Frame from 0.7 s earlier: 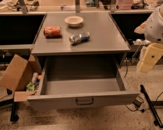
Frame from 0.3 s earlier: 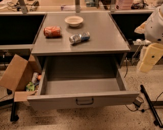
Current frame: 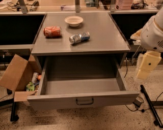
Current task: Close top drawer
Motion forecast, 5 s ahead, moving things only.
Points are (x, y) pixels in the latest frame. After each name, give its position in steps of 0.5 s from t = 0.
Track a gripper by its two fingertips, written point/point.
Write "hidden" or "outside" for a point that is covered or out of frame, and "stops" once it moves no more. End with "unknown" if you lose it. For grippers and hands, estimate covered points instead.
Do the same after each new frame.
robot gripper with yellow fingers: (131, 38)/(138, 81) (118, 65)/(124, 98) (113, 88)/(116, 104) (112, 101)/(113, 104) (111, 102)/(112, 105) (112, 107)/(113, 110) (110, 105)/(111, 108) (108, 103)/(109, 106) (108, 103)/(109, 106) (108, 102)/(110, 110) (106, 95)/(111, 113)

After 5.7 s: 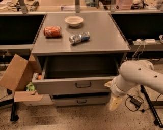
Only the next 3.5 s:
gray top drawer: (81, 75) (81, 74) (81, 73) (81, 72) (81, 71) (80, 69) (80, 68) (80, 67)
robot gripper with yellow fingers: (104, 85)/(110, 110) (105, 86)/(107, 95) (105, 84)/(106, 87) (104, 80)/(105, 83) (104, 79)/(105, 82) (103, 76)/(105, 83) (104, 71)/(107, 88) (104, 68)/(108, 92)

